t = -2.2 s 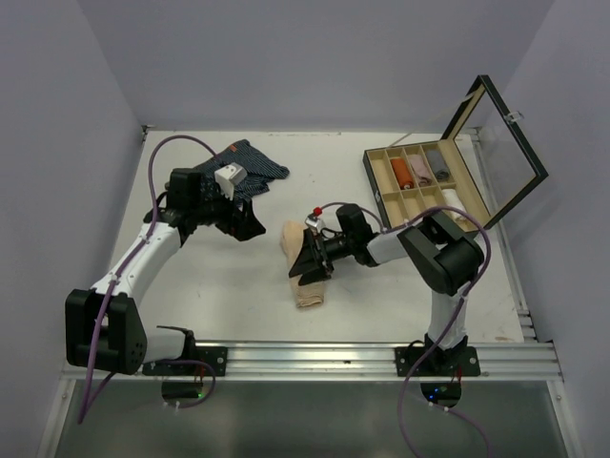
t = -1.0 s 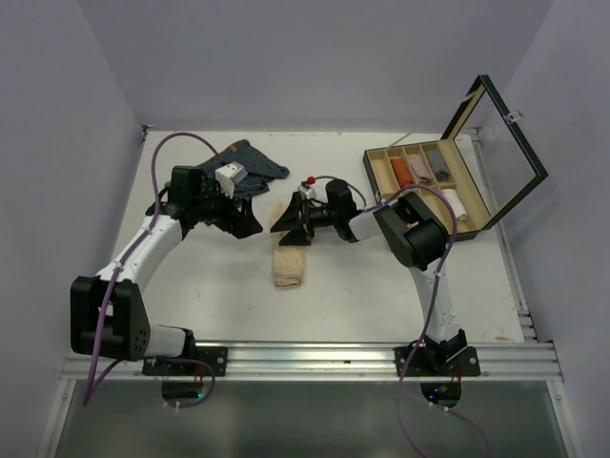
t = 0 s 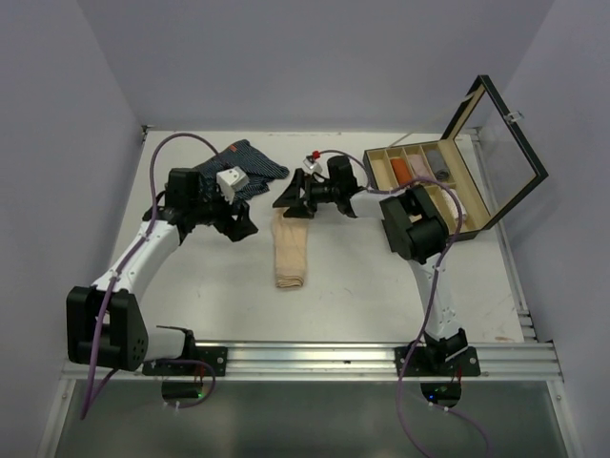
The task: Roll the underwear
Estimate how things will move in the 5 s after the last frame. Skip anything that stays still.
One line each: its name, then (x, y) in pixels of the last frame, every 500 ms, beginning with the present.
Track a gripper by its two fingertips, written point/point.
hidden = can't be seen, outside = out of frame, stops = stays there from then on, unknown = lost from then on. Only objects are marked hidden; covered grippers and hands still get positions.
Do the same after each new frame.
beige underwear: (291, 247) (290, 246) (290, 245) (290, 245) (290, 246) (294, 250) (292, 245) (290, 245) (286, 245) (281, 244) (273, 242)
robot's left gripper: (241, 213)/(257, 229) (269, 253)/(272, 271) (283, 271)/(281, 291) (286, 274)/(283, 292) (289, 281)/(288, 285) (289, 288)/(289, 288) (290, 272)/(290, 272) (292, 273)/(292, 273) (292, 275)/(292, 275) (280, 264)/(282, 266) (251, 239)/(257, 250)
robot's right gripper: (274, 206)/(284, 214) (291, 228)/(293, 229) (290, 261)/(291, 261) (293, 271)/(294, 271) (293, 271)/(294, 271) (312, 226)/(319, 227) (331, 259)/(333, 245) (307, 294)/(303, 269) (304, 291)/(299, 271) (290, 277)/(290, 276) (285, 272)/(285, 272)

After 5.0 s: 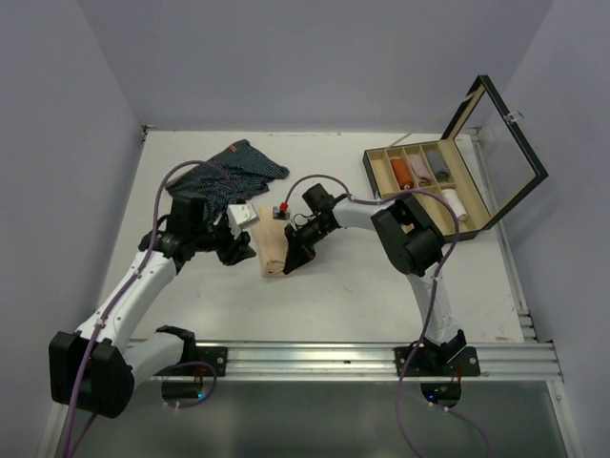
beige underwear: (273, 241) (274, 241) (276, 241) (278, 241) (278, 247) (271, 258) (268, 264) (271, 269) stops
robot's left gripper: (251, 242)/(256, 253) (270, 266)/(270, 281) (273, 267)/(272, 277) (281, 273)/(281, 273) (283, 270)/(283, 270) (279, 283)/(280, 283) (278, 287)/(278, 287) (277, 273)/(277, 278) (225, 205)/(233, 223) (258, 263)/(260, 284) (273, 281)/(273, 296)
robot's right gripper: (285, 272)/(285, 272) (282, 270)/(282, 270) (281, 269)/(281, 269) (296, 245)/(300, 246) (325, 231)/(328, 224) (296, 288)/(291, 272) (288, 289)/(283, 273) (285, 289)/(284, 287) stops

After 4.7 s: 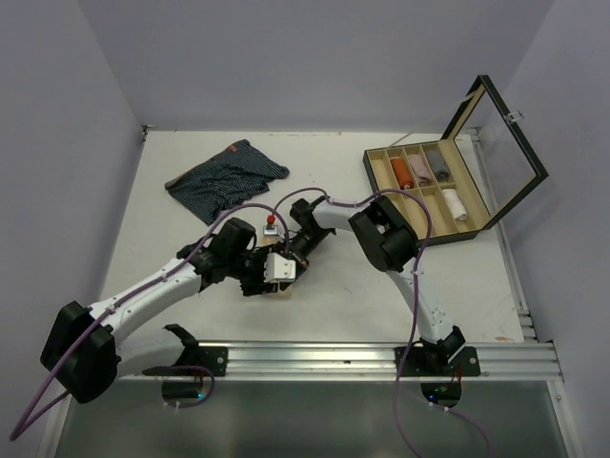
robot's left gripper: (273, 268)/(272, 290) (274, 289)/(274, 290) (282, 284)/(282, 284) (283, 283)/(283, 284) (282, 285)/(282, 286) (259, 253)/(262, 260) (243, 250)/(247, 270) (274, 272)/(272, 294) (275, 284)/(275, 285) (279, 282)/(279, 282) (281, 276)/(281, 276)
robot's right gripper: (282, 289)/(282, 289) (282, 286)/(284, 287) (319, 240)/(324, 233) (298, 286)/(296, 267) (292, 289)/(290, 282) (286, 288)/(286, 287) (283, 285)/(284, 285) (283, 285)/(283, 285) (284, 283)/(285, 284) (301, 262)/(307, 264) (306, 246)/(311, 238)

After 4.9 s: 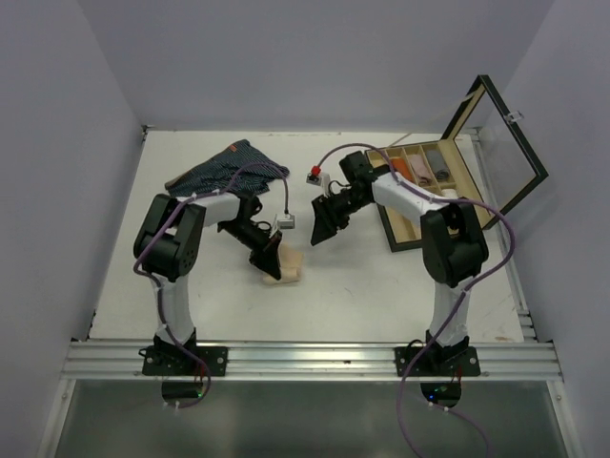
beige underwear: (283, 263) (276, 271) (274, 273) (272, 272) (272, 271) (275, 270) (277, 269) (279, 269) (278, 271) (277, 273) (276, 278)
robot's left gripper: (280, 277)/(280, 278) (278, 283)/(278, 283) (277, 284)/(277, 284) (251, 249)/(253, 253) (241, 258)/(244, 274) (268, 270)/(266, 291) (273, 280)/(272, 284) (281, 273)/(280, 276) (286, 272)/(286, 273) (283, 272)/(283, 272) (283, 276)/(283, 276)
robot's right gripper: (311, 244)/(317, 239) (293, 284)/(291, 265) (284, 290)/(282, 279) (281, 282)/(280, 280) (277, 279)/(278, 279) (278, 281)/(278, 281) (281, 279)/(282, 280) (308, 247)/(312, 247) (325, 237)/(328, 229) (295, 293)/(291, 269) (290, 291)/(285, 267)

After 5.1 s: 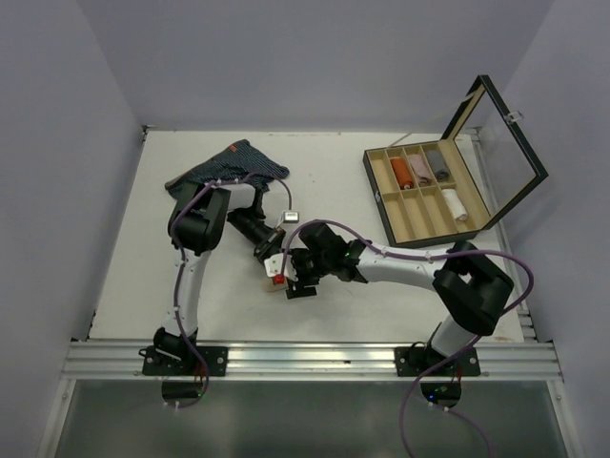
beige underwear: (276, 279) (276, 280) (276, 282) (276, 283) (275, 286) (293, 286) (354, 228) (431, 196) hidden hidden hidden
robot's left gripper: (283, 277)/(283, 277) (282, 278)/(283, 278) (282, 279)/(282, 278) (282, 279)/(282, 279) (278, 279)/(279, 278) (239, 197)/(242, 204) (219, 132)/(242, 157) (227, 122)/(253, 145) (220, 131)/(248, 151) stops
robot's right gripper: (289, 293)/(283, 268) (289, 295)/(284, 271) (287, 292)/(282, 270) (287, 289)/(283, 271) (286, 289)/(282, 278) (302, 295)/(301, 284) (361, 223)/(367, 217) (447, 202)/(459, 200) (455, 197)/(467, 193) (442, 210)/(452, 204) (435, 214)/(446, 209)

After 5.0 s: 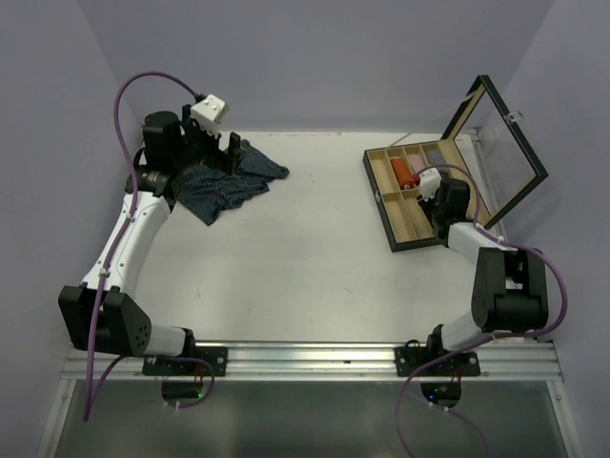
dark striped underwear: (226, 180) (226, 180) (226, 180) (226, 180) (226, 180) (227, 184) (229, 188) (227, 217) (225, 248) (233, 265) (260, 251)
robot's left gripper: (217, 133)/(246, 151) (217, 134)/(246, 153) (219, 140)/(247, 158) (220, 141)/(248, 159) (222, 146)/(249, 162) (216, 182)/(231, 191) (221, 224)/(224, 228) (219, 250)/(222, 266) (200, 245)/(207, 252) (224, 252)/(230, 256) (225, 210)/(234, 218)
robot's right gripper: (436, 213)/(446, 208) (435, 218)/(445, 215) (434, 219)/(444, 217) (432, 220)/(447, 217) (435, 203)/(450, 200) (399, 188)/(411, 182) (374, 190)/(382, 185) (336, 196)/(340, 191) (282, 240)/(285, 236) (293, 255)/(294, 254) (312, 240)/(316, 235)

